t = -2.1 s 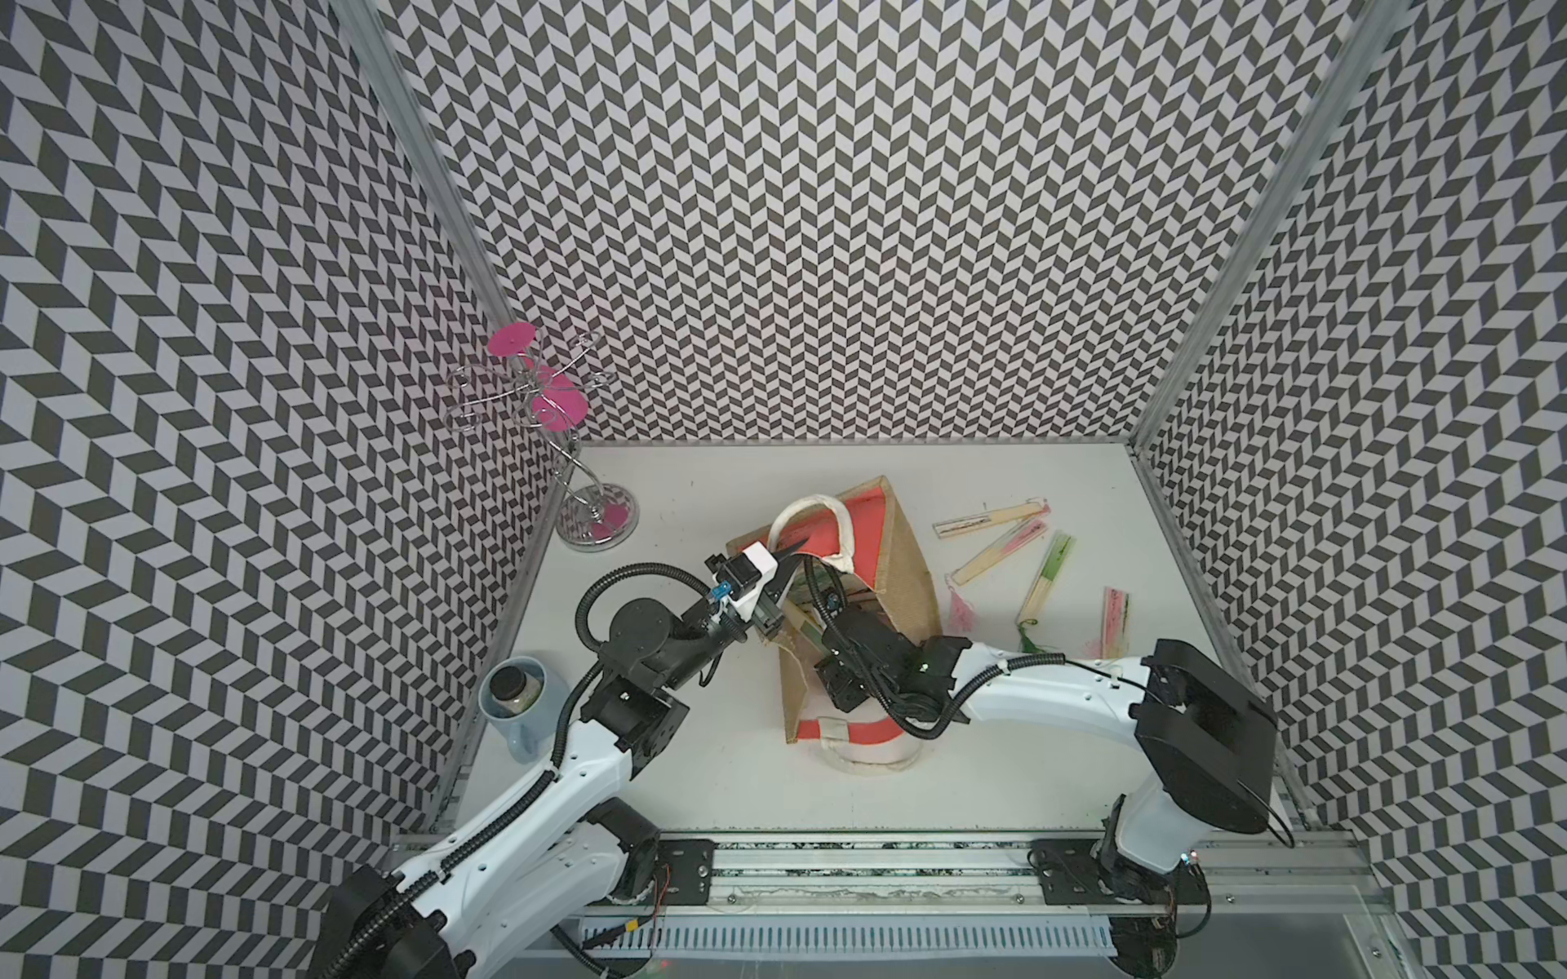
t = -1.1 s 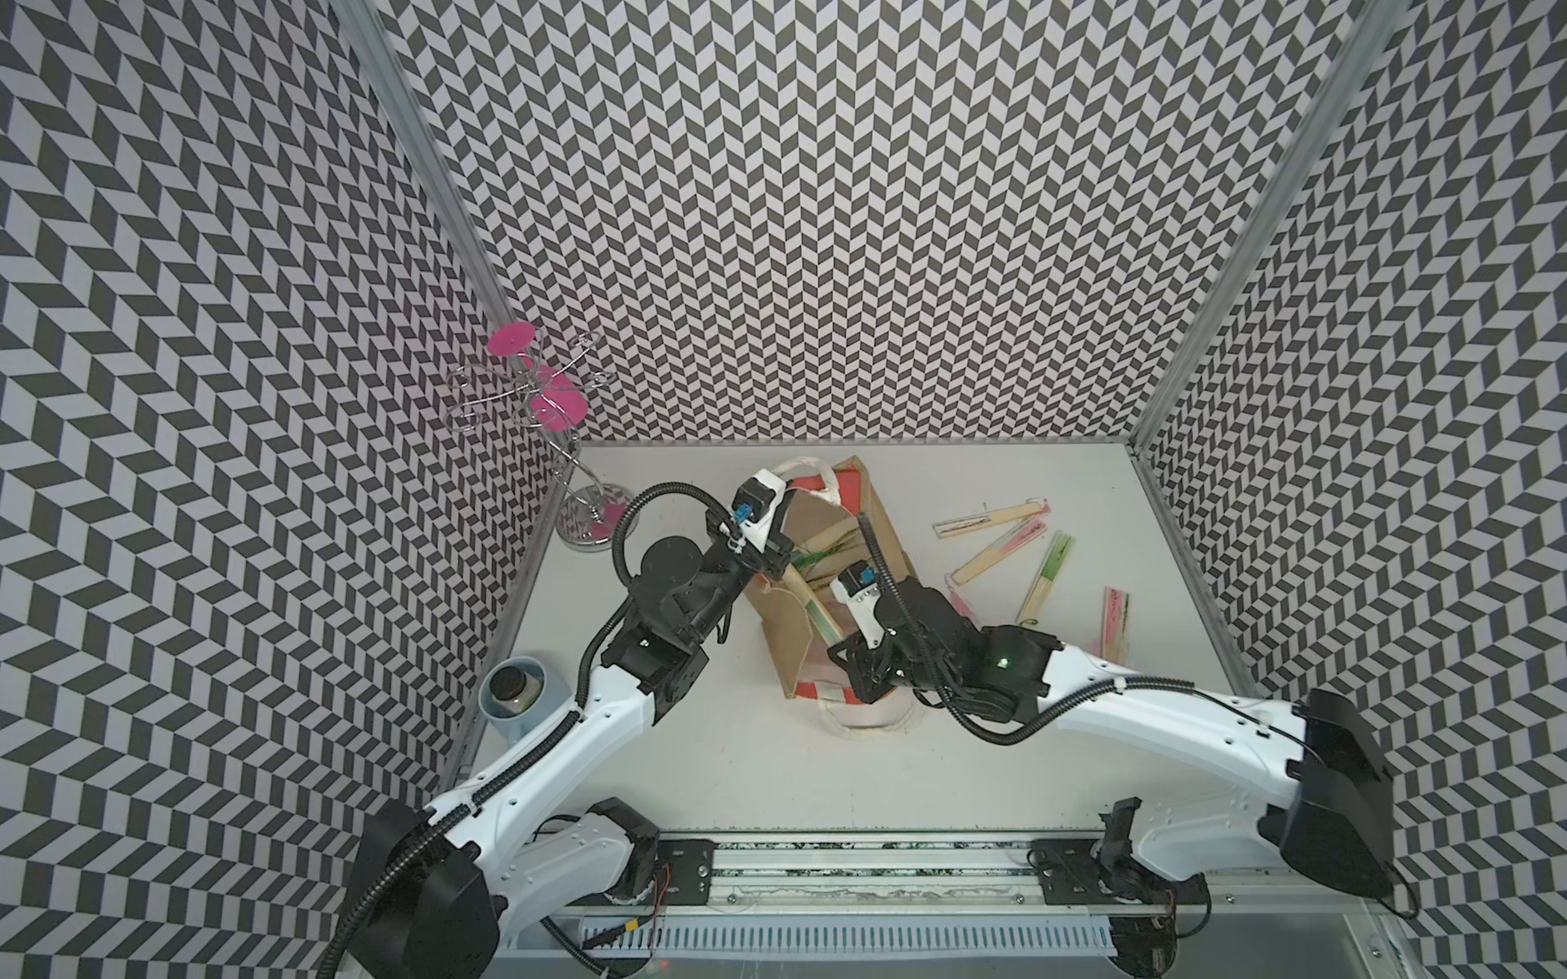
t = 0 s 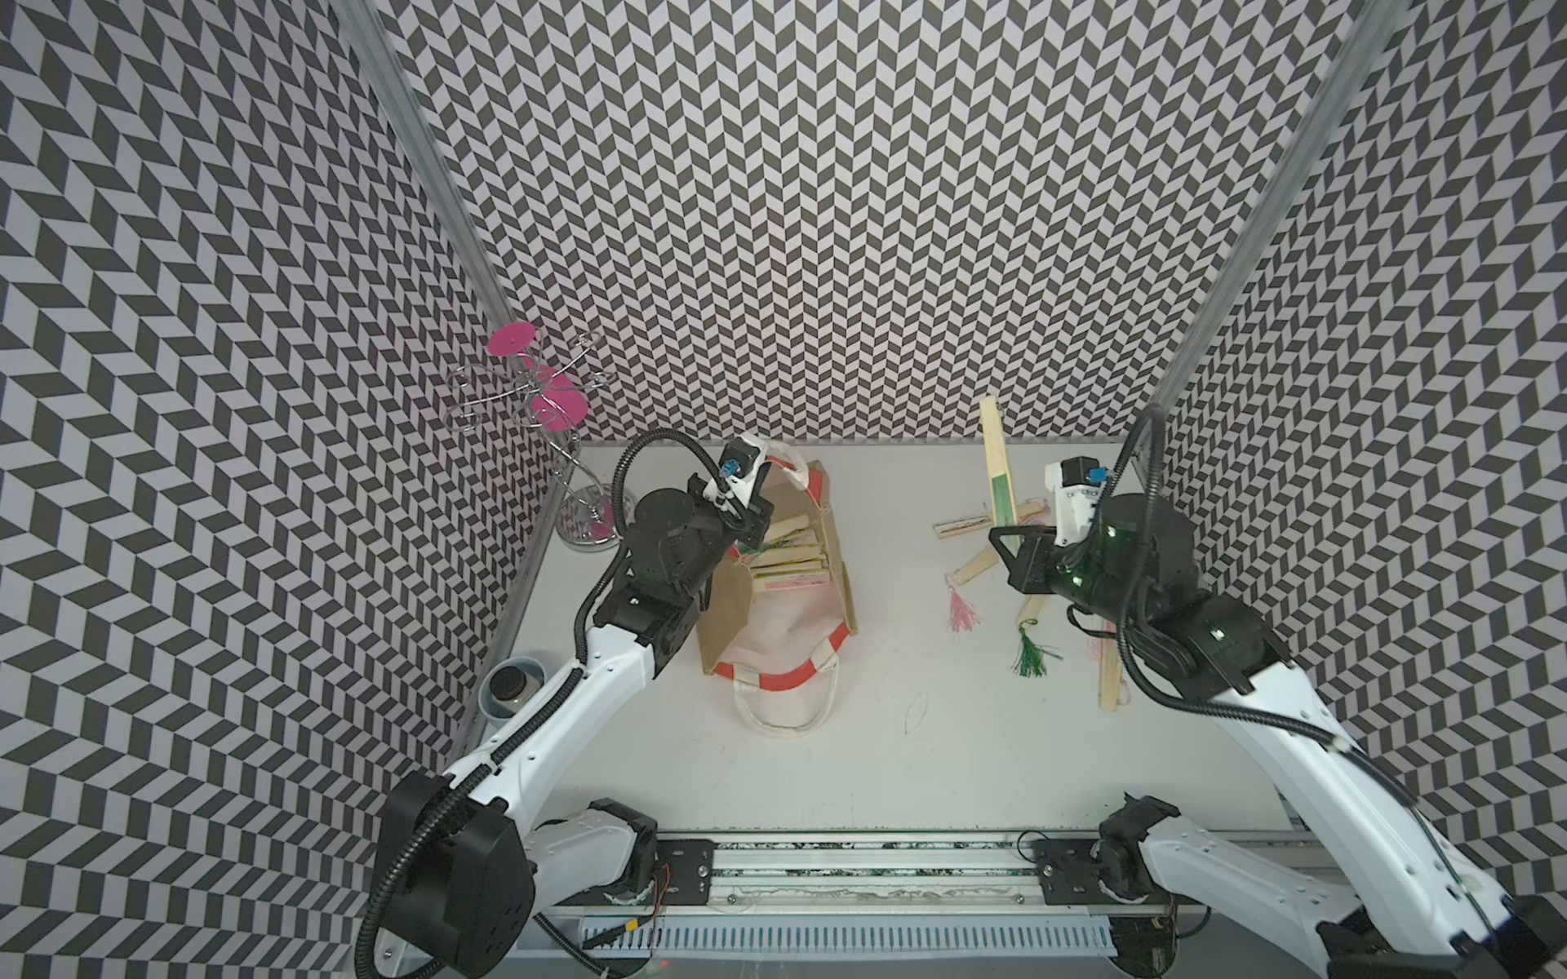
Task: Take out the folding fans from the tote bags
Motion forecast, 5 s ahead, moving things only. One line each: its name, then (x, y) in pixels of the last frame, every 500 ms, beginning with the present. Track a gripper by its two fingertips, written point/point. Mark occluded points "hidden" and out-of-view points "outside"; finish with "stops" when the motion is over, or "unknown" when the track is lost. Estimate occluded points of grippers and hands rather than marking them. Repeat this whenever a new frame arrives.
burlap tote bag with red trim: (779, 585) (783, 584) (790, 583) (790, 583) (789, 583) (788, 583) (788, 583) (791, 584) (810, 591) (816, 597) (819, 604)
green folding fan: (996, 465) (943, 483) (906, 546) (904, 565) stops
robot's left gripper: (769, 461)/(770, 461) (771, 464)/(772, 464) (771, 465)/(772, 465) (771, 464)/(772, 465) (772, 465)/(772, 465) (771, 464)/(772, 465) (771, 464)/(772, 465) (772, 464)/(772, 465) (773, 466)/(773, 466) (776, 472)/(777, 473) (791, 485)/(791, 485)
robot's right gripper: (991, 534)/(997, 535) (928, 510)/(932, 512) (905, 543)/(908, 545) (904, 588)/(907, 590) (909, 592)/(924, 603) (933, 571)/(958, 581) (876, 596)/(906, 584) (818, 635)/(844, 616) (795, 637)/(818, 618) (782, 616)/(805, 598) (824, 621)/(850, 601)

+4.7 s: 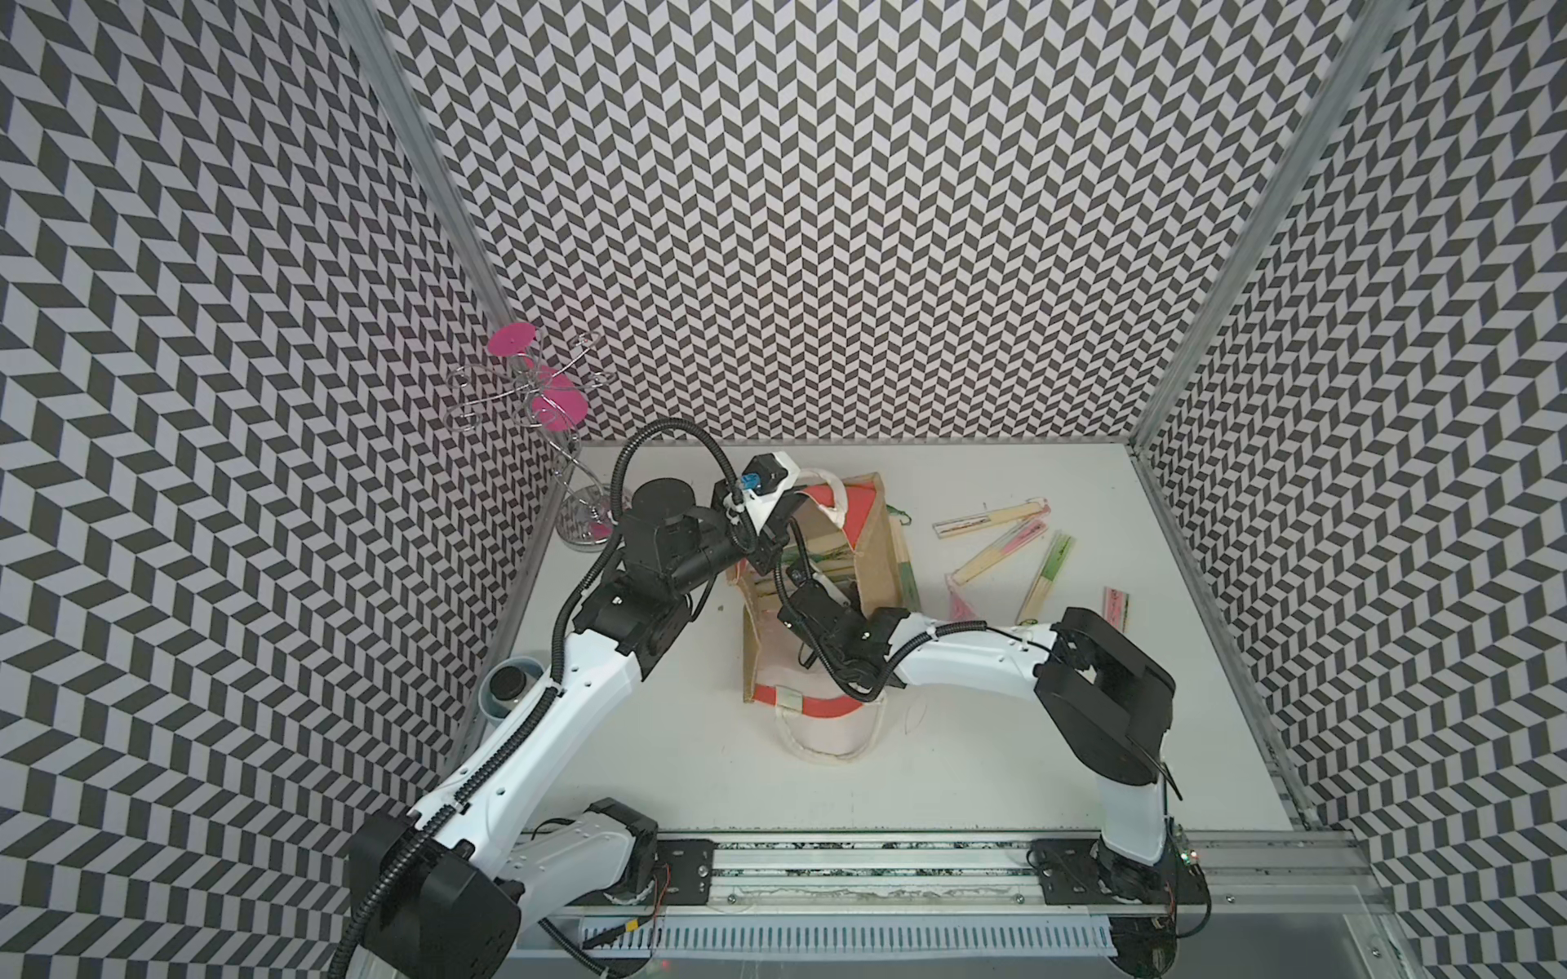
robot's left gripper: (783, 482)/(783, 483) (800, 487)/(801, 487) (812, 491)/(813, 492) (818, 493)/(818, 494) stops

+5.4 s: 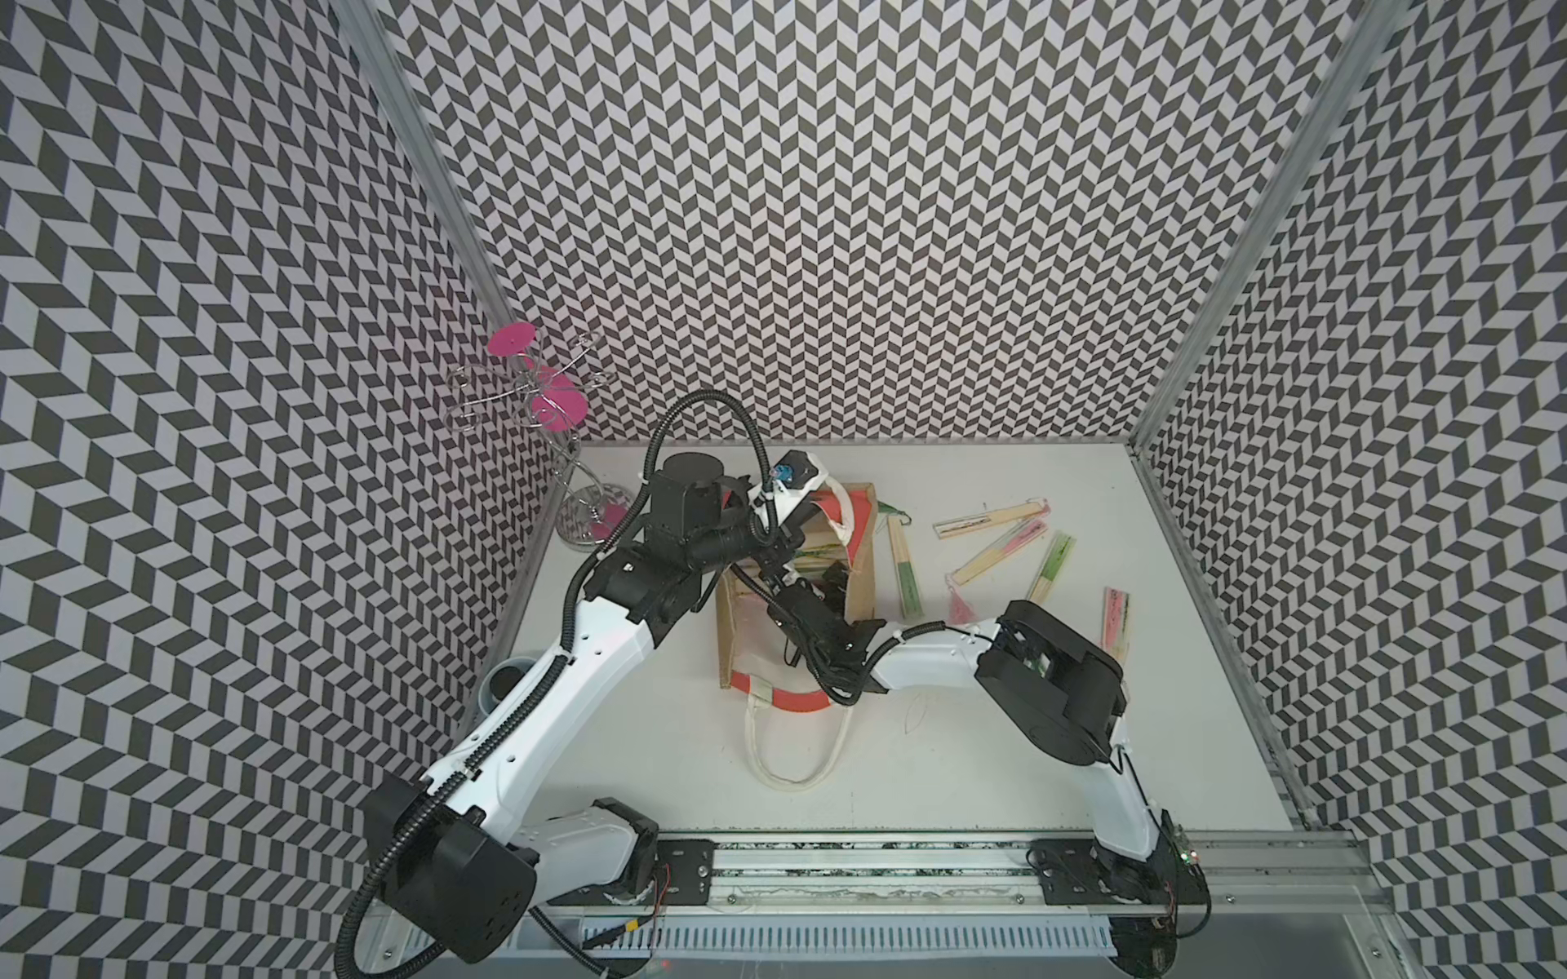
robot's left gripper: (823, 505)/(823, 505) (819, 499)/(819, 500) (809, 486)/(810, 486) (816, 494)/(817, 495) (819, 509)/(819, 509) (805, 508)/(805, 509) (789, 480)/(789, 481) (793, 469)/(793, 470) stops
robot's right gripper: (815, 591)/(836, 566) (815, 586)/(821, 579) (807, 581)/(819, 569) (780, 613)/(802, 581) (785, 599)/(809, 565) (797, 584)/(806, 572) (806, 581)/(812, 574) (785, 595)/(795, 584) (781, 597)/(790, 586) (771, 608)/(792, 585) (777, 580)/(804, 560)

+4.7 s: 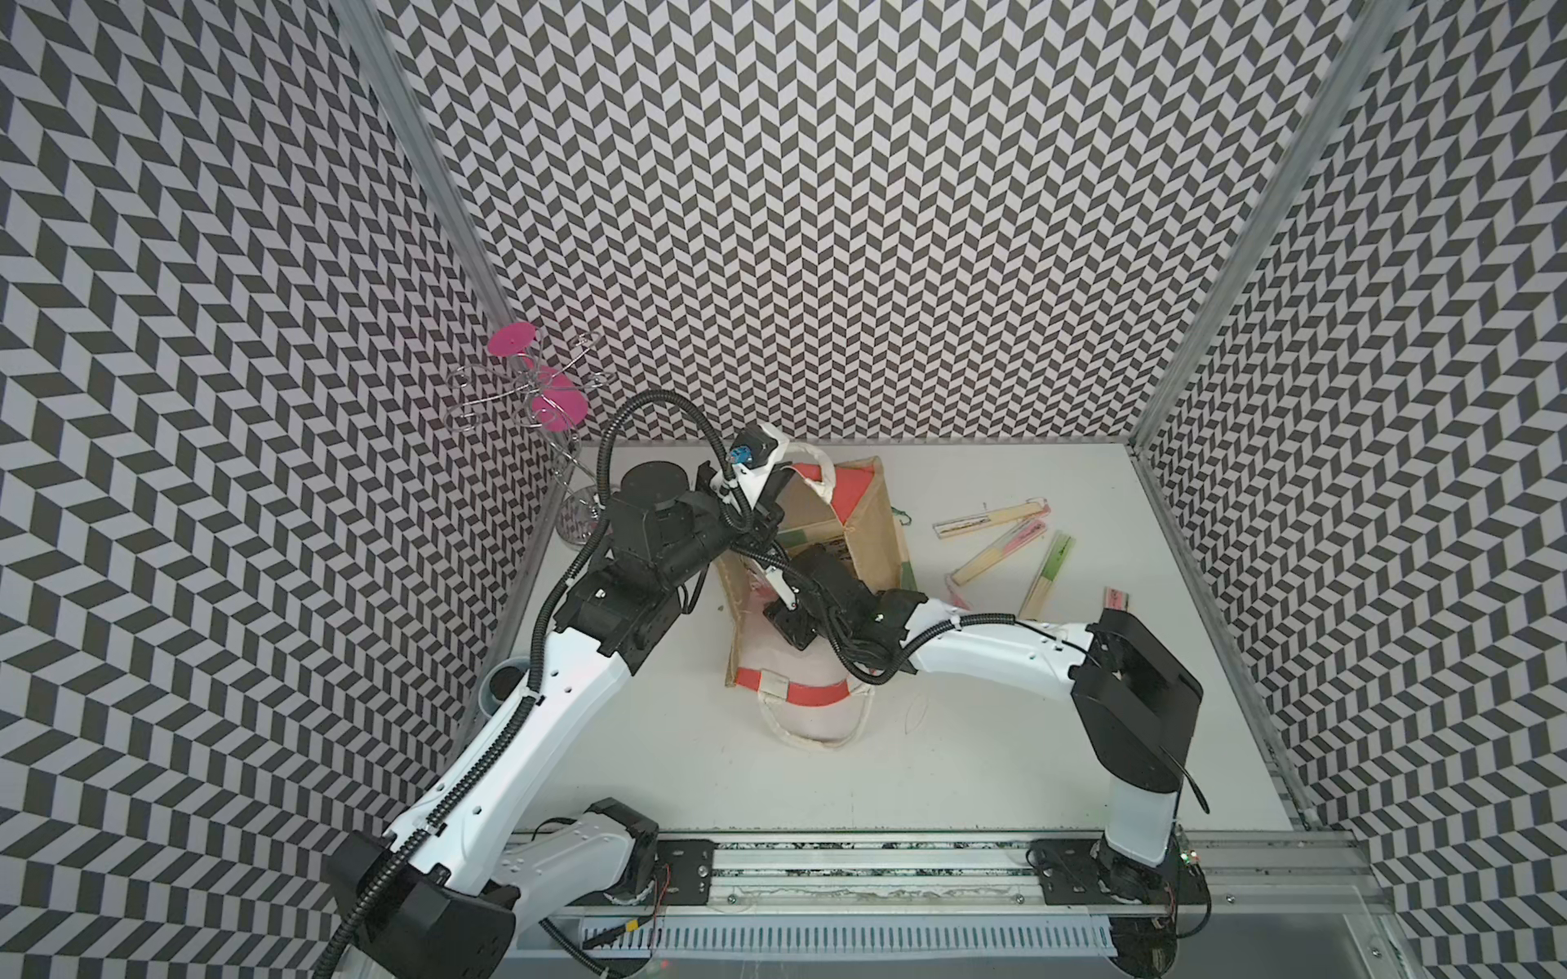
green folding fan: hidden (776, 580) (779, 580) (780, 577) (786, 575) (783, 575) (776, 575) (776, 573) (801, 538) (875, 543) (950, 547)
robot's left gripper: (794, 468)/(795, 468) (794, 469)/(795, 470) (794, 469)/(794, 470) (793, 469)/(793, 470) (796, 471)/(797, 471) (796, 470)/(796, 471) (793, 469)/(793, 469) (789, 467)/(789, 467) (783, 463)/(784, 463) (773, 460)/(774, 460) (761, 457)/(762, 458)
robot's right gripper: (767, 604)/(794, 577) (780, 581)/(804, 563) (784, 590)/(807, 573) (781, 592)/(801, 578) (794, 584)/(813, 572) (792, 588)/(812, 576) (792, 595)/(804, 587) (796, 590)/(802, 587) (806, 569)/(812, 565) (830, 595)/(836, 592) (961, 564)/(967, 563)

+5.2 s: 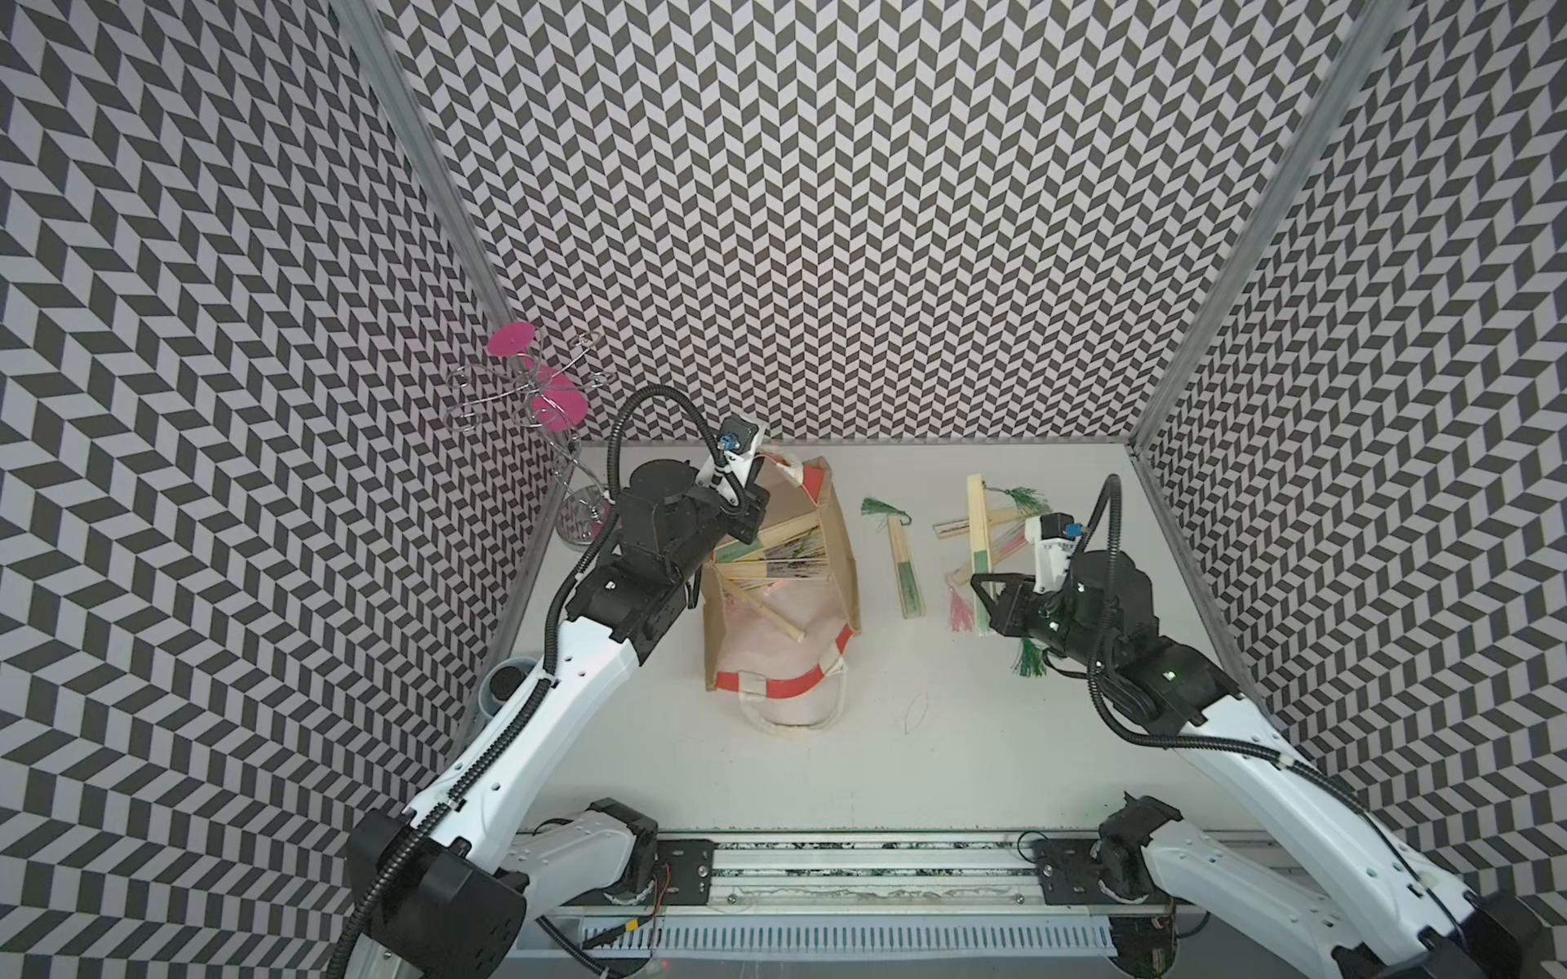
green folding fan: (979, 548) (962, 640) (948, 662) stops
robot's right gripper: (970, 582)/(975, 583) (951, 666)/(956, 667) (943, 684)/(949, 686) (951, 654)/(974, 660) (891, 617)/(913, 608) (819, 641)/(834, 630) (782, 647)/(803, 630) (785, 643)/(812, 624) (775, 634)/(801, 614) (783, 633)/(787, 629) (781, 617)/(786, 613)

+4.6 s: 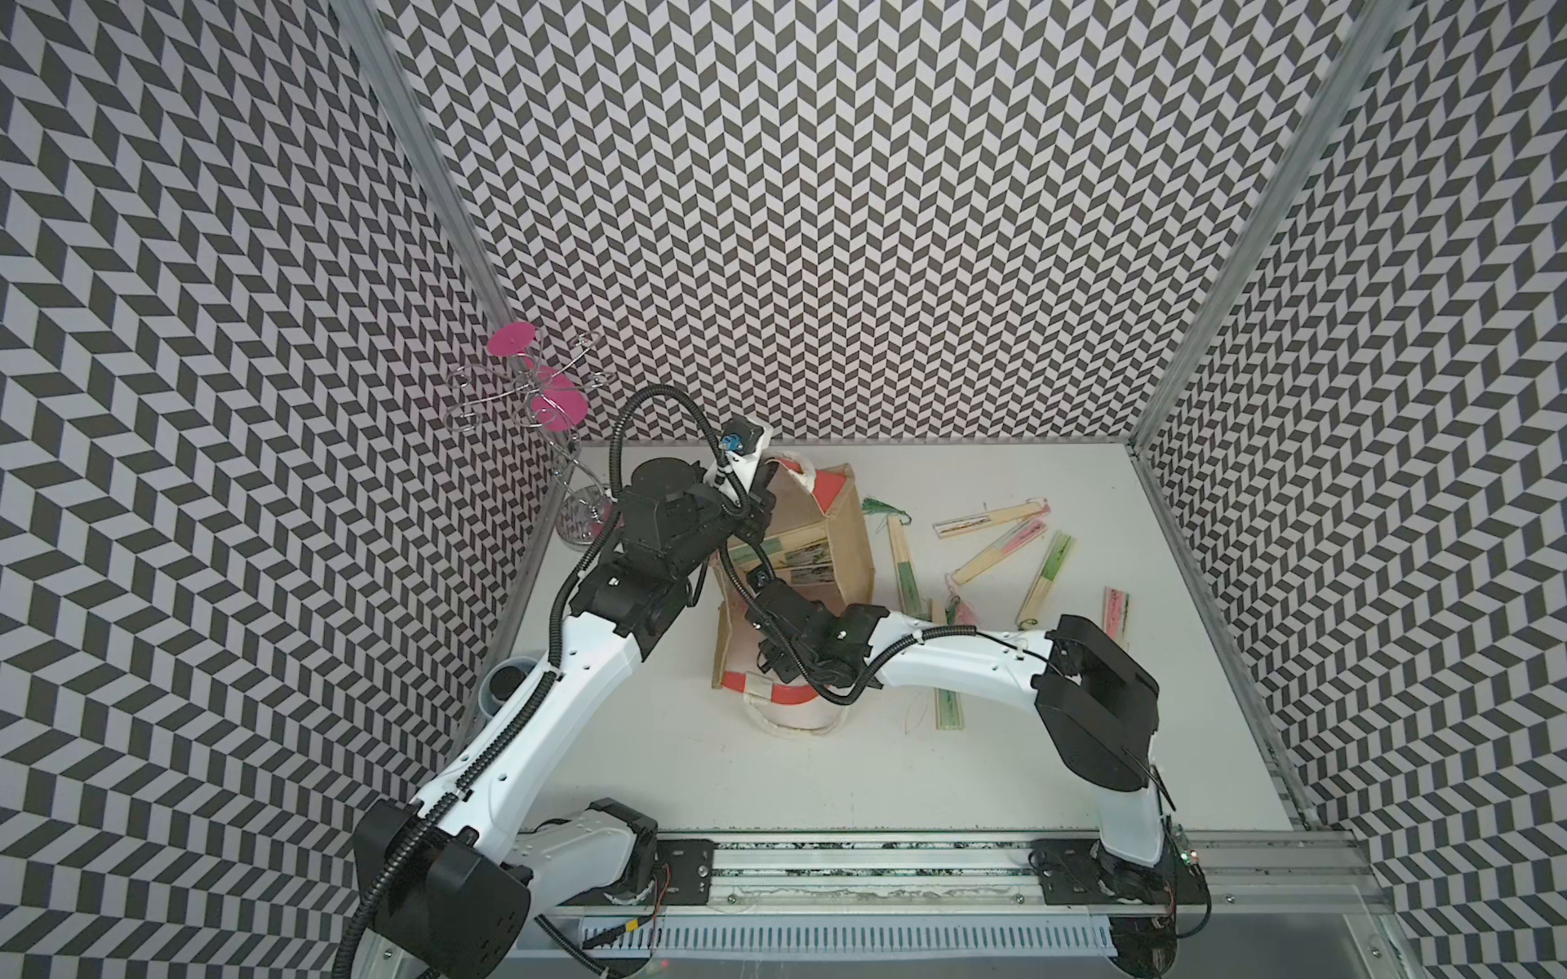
pink folding fan: (766, 619) (783, 593) (823, 558) (938, 512) (974, 585) (995, 638) (996, 656) stops
robot's right gripper: (782, 632)/(786, 629) (784, 617)/(789, 614) (834, 616)/(839, 613) (959, 550)/(963, 549) (995, 628)/(999, 629) (994, 673)/(998, 675) (992, 685)/(997, 688) (993, 683)/(1014, 697) (1004, 617)/(1028, 628) (904, 610)/(928, 602) (788, 667)/(808, 649)

